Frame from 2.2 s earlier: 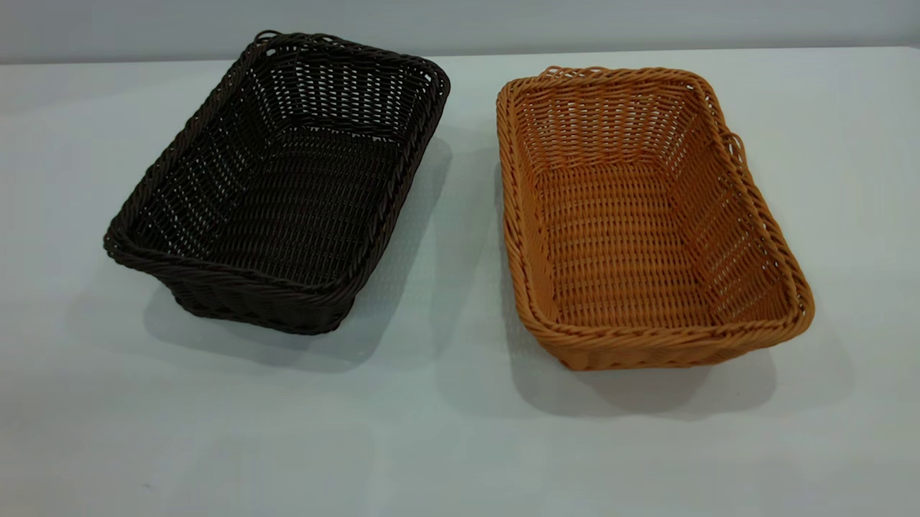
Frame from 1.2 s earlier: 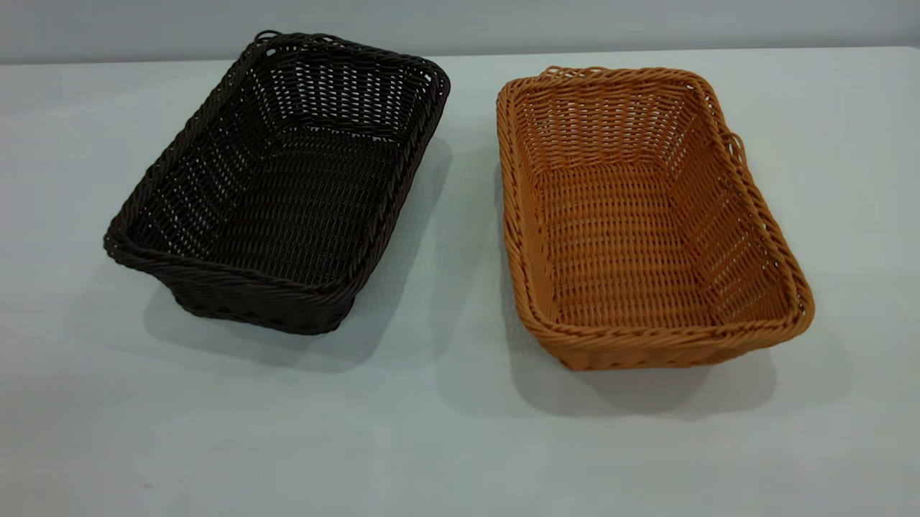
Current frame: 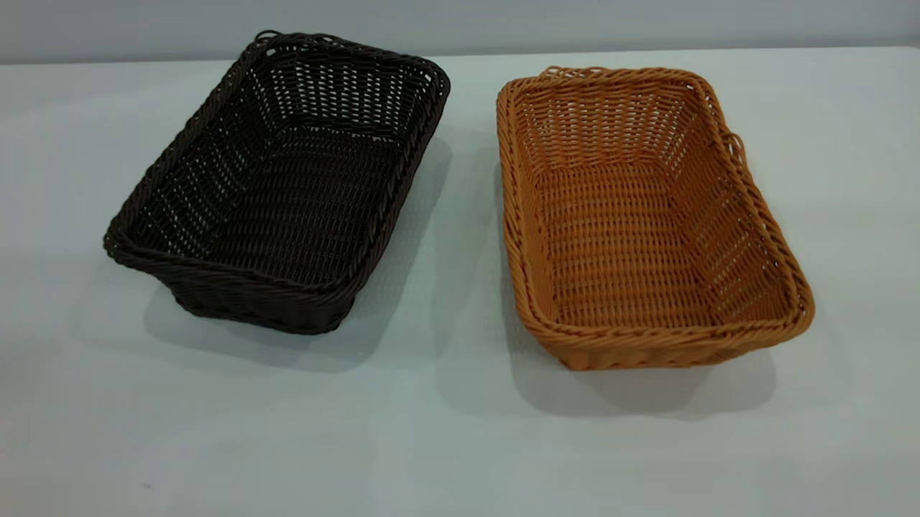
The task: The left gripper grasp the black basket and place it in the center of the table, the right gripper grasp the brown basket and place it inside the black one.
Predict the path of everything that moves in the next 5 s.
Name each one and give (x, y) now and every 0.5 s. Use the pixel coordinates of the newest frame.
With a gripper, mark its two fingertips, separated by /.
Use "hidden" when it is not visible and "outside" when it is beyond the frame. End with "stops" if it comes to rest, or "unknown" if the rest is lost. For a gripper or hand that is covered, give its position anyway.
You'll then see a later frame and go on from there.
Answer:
black wicker basket: (280, 184) (280, 184) (280, 184) (280, 184) (280, 184) (283, 183) (286, 181) (289, 180) (322, 186) (371, 206) (427, 255)
brown wicker basket: (643, 220) (643, 220) (643, 220) (643, 220) (639, 213) (634, 213) (628, 215) (623, 218) (660, 125) (700, 18) (683, 3)
robot's left gripper: outside outside outside outside outside (103, 95)/(156, 98) (164, 140)/(211, 145) (209, 184)/(218, 185) (215, 169)/(222, 171) (346, 145)/(349, 151) (438, 184)/(437, 191)
robot's right gripper: outside (812, 165)/(880, 226) (635, 173)/(666, 270) (595, 293)/(629, 372) (616, 325)/(646, 388) (629, 336)/(656, 395) (630, 336)/(659, 394) (635, 367)/(646, 388) (679, 273)/(689, 290) (754, 77)/(764, 94) outside

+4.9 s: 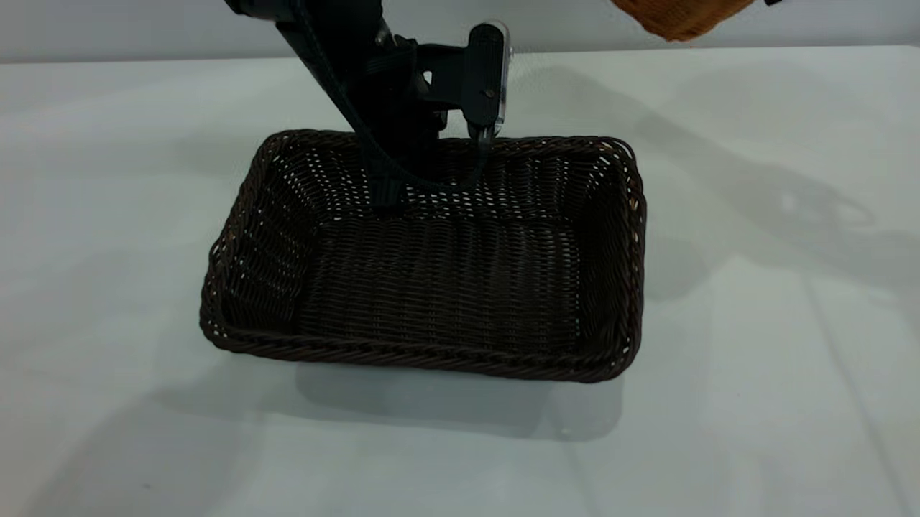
brown wicker basket: (683, 3) (684, 4) (684, 4) (669, 11) (420, 98) (424, 160) (433, 209) (448, 209) stops
robot's left gripper: (437, 184)/(436, 191) (440, 177)/(438, 192) (435, 89)/(441, 134) outside outside outside stops
robot's right gripper: outside outside outside (750, 4)/(762, 20) (619, 118)/(636, 125) (575, 230)/(591, 235) (579, 231)/(619, 238) (574, 192)/(640, 206) (637, 60)/(696, 65) outside outside

